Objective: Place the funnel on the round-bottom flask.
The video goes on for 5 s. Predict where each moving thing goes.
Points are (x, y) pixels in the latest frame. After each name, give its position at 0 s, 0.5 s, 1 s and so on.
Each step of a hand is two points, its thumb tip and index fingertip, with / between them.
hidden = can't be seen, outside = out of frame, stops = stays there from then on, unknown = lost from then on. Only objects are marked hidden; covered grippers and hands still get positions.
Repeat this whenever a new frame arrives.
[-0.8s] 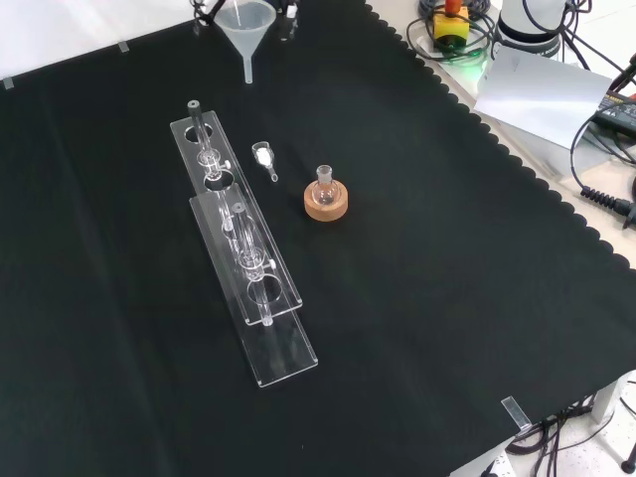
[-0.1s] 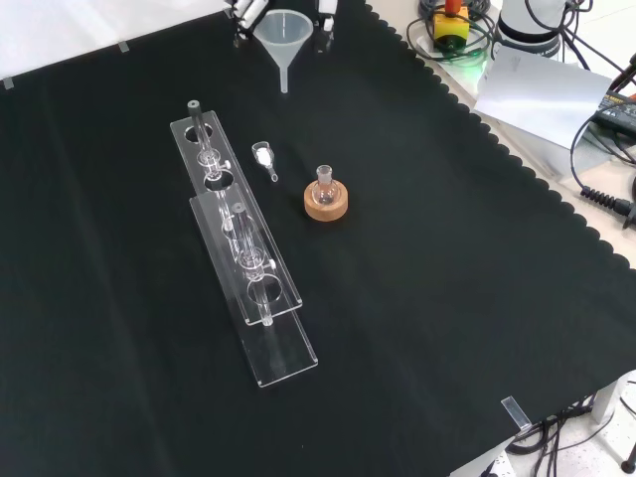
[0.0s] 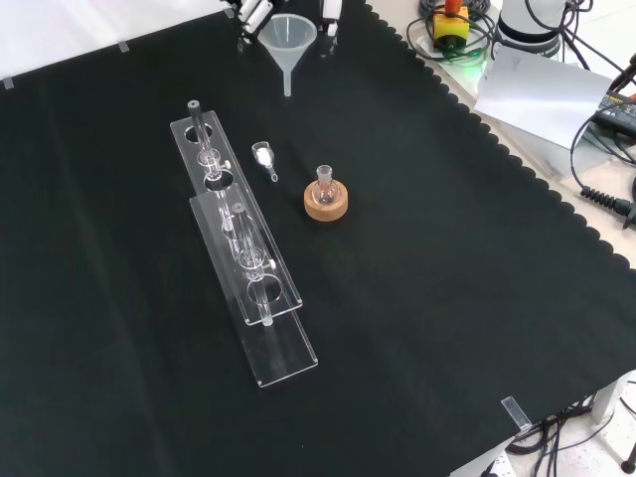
translucent plastic funnel: (287, 43) (300, 69) (312, 92) (319, 101) (327, 110) (326, 117) (324, 122) (324, 127) (323, 130) (323, 133) (323, 137)
white five-fingered robot hand: (326, 53)/(241, 49) (338, 76)/(257, 76) (349, 97)/(272, 101) (356, 106)/(278, 111) (362, 115)/(285, 122) (362, 122)/(285, 129) (361, 127)/(283, 134) (360, 131)/(282, 139) (358, 135)/(282, 143) (357, 138)/(281, 146) (357, 141)/(281, 149)

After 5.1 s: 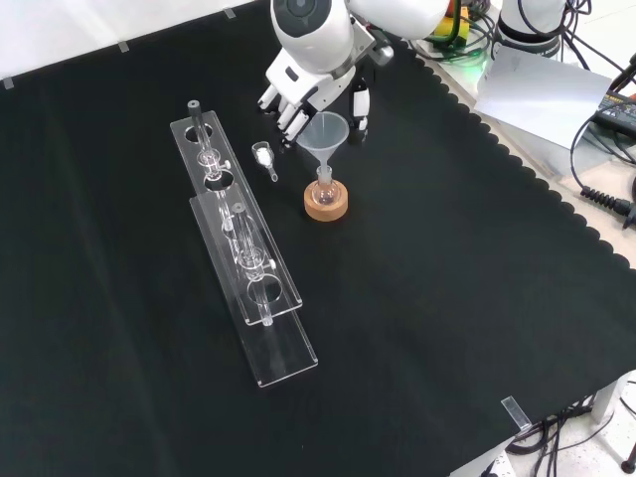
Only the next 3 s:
translucent plastic funnel: (323, 137) (325, 141) (324, 141) (324, 141) (324, 141) (322, 146) (320, 151)

